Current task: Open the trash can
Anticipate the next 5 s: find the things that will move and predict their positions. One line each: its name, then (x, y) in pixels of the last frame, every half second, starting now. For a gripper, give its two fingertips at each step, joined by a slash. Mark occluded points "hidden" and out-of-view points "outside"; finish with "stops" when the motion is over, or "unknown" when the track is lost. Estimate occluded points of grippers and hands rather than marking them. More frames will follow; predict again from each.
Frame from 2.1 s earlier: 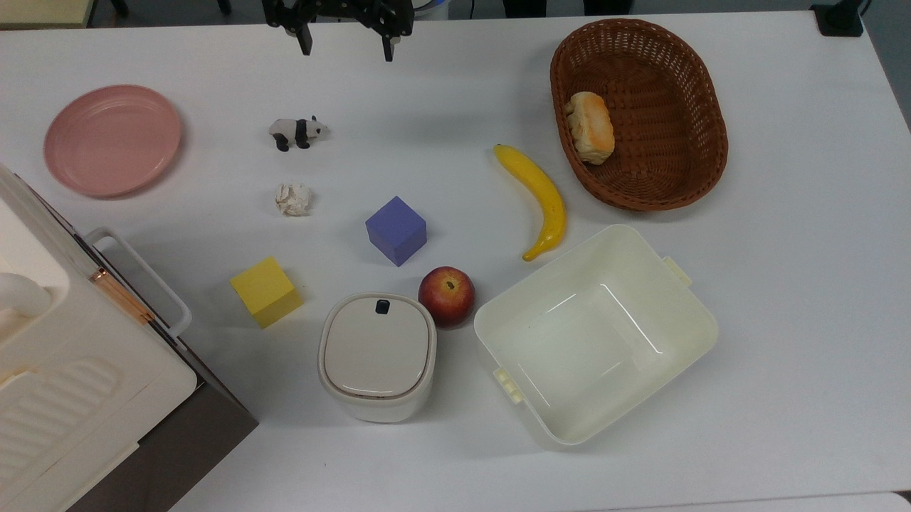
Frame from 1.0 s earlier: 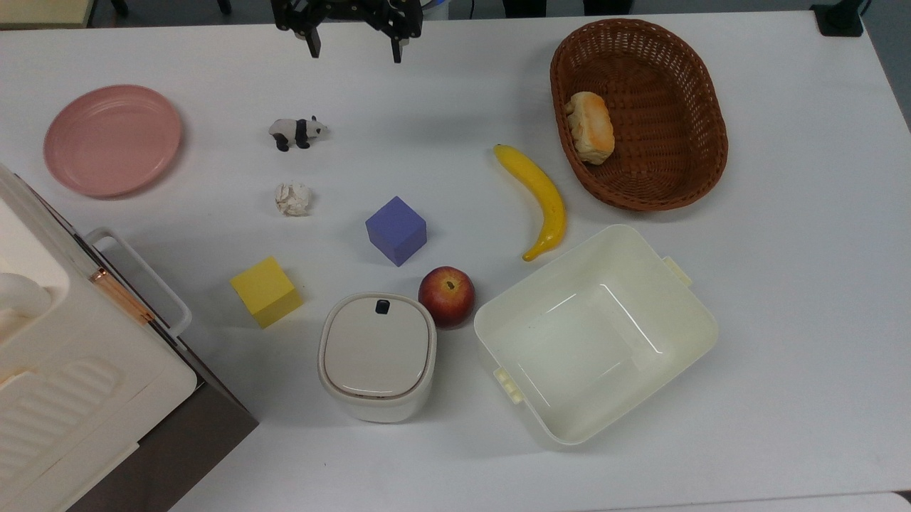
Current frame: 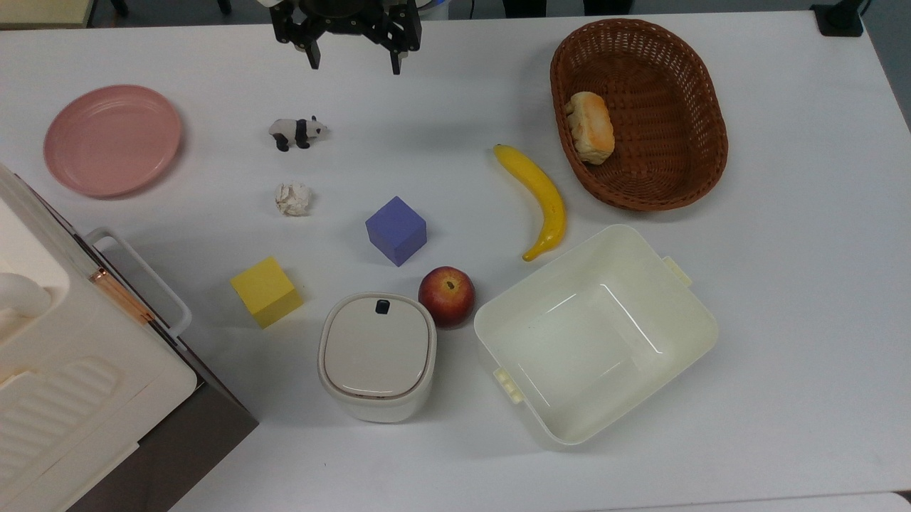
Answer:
gripper: (322, 66)/(395, 70) (337, 79)/(379, 81) (357, 91)/(357, 91) (352, 163)/(353, 163) (335, 247)/(335, 247) (342, 285)/(343, 285) (361, 298)/(361, 298) (365, 302)/(366, 302) (367, 305)/(368, 305) (371, 307)/(372, 307) (379, 308)/(380, 308)

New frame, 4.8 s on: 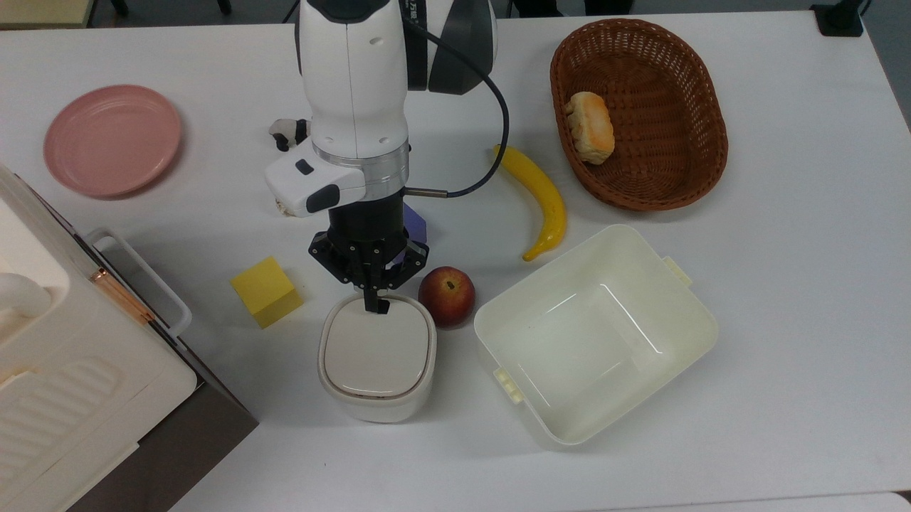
gripper: (375, 307)/(375, 307) (383, 311)/(384, 311) (387, 315)/(388, 315) (382, 316)/(383, 316) (383, 317)/(383, 317) (385, 319)/(386, 319) (387, 320)/(387, 320) (390, 320)/(391, 320) (377, 315)/(378, 315) (350, 241)/(356, 242) (314, 95)/(364, 104)

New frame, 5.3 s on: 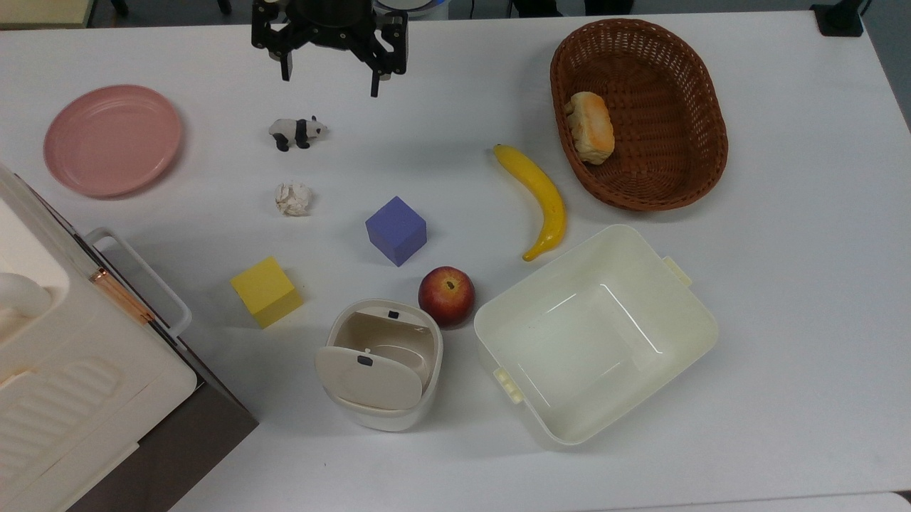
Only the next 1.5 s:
gripper: (293, 77)/(372, 92) (287, 55)/(365, 72) (304, 45)/(379, 59) (301, 45)/(375, 58)

